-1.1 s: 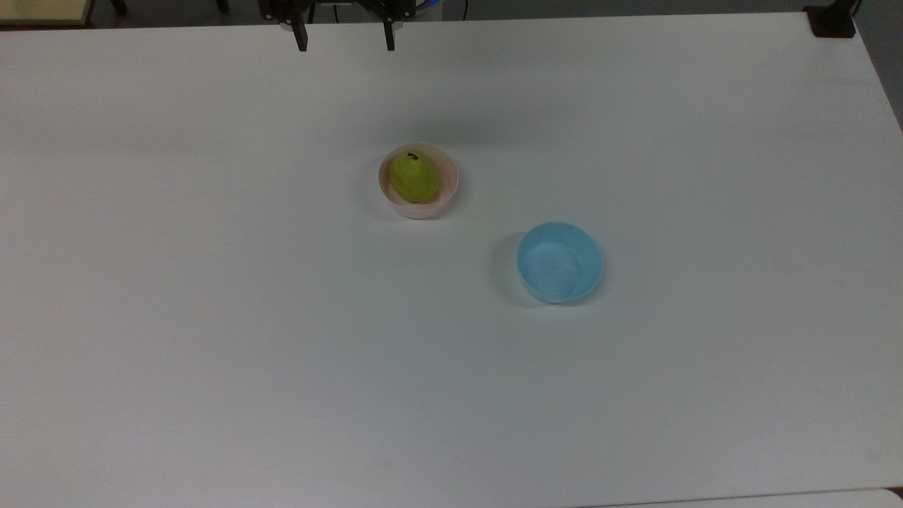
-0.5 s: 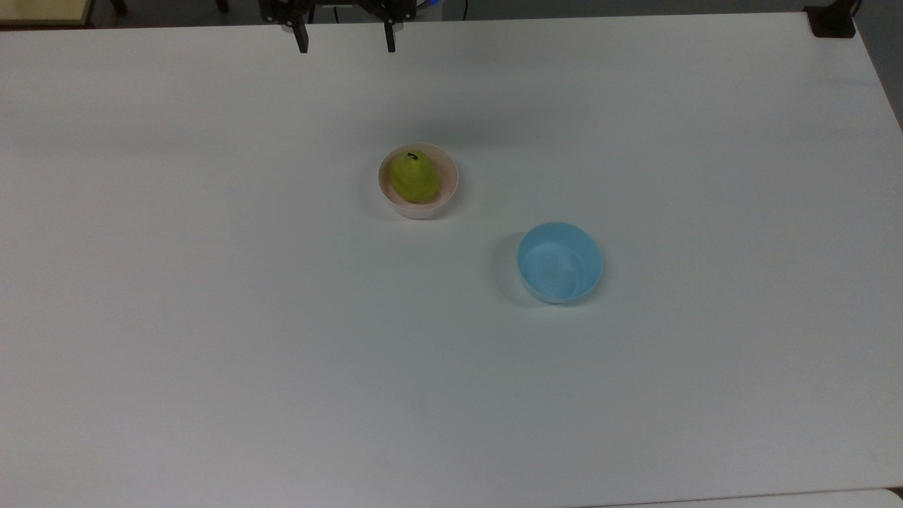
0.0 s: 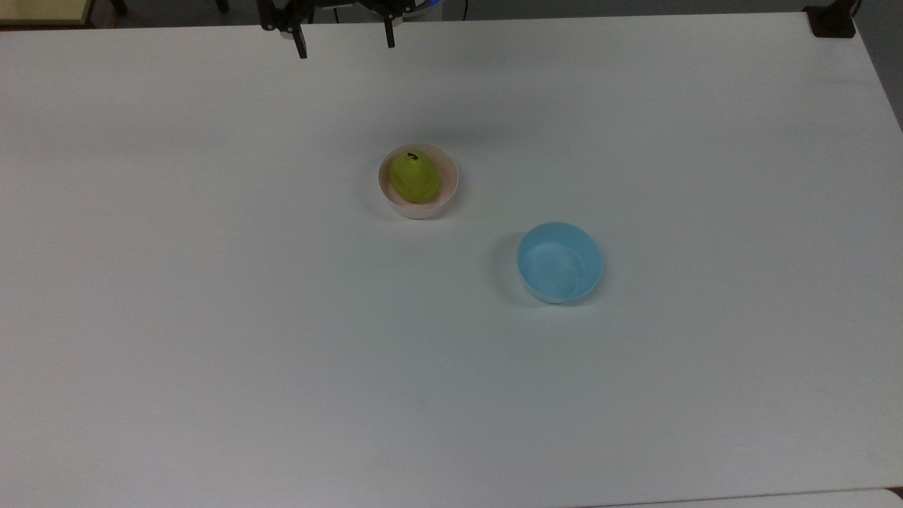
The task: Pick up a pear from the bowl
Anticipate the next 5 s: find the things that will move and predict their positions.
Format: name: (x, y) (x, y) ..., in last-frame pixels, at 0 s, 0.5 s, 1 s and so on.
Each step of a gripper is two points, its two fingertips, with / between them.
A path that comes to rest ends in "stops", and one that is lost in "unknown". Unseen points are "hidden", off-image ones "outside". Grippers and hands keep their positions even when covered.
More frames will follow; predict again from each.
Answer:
green pear: (415, 176) (415, 176) (415, 176) (415, 176) (417, 176) (420, 175) (409, 131) (368, 91) (244, 104) (174, 169) (180, 218)
black robot gripper: (303, 58)/(392, 47) (302, 92)/(381, 73) (342, 134)/(409, 113) (375, 164)/(439, 147) (391, 173)/(443, 159) (403, 173)/(439, 164) (390, 129)/(430, 120) (344, 88)/(390, 80) (215, 100)/(263, 94) (145, 163)/(189, 160) (153, 213)/(192, 210)

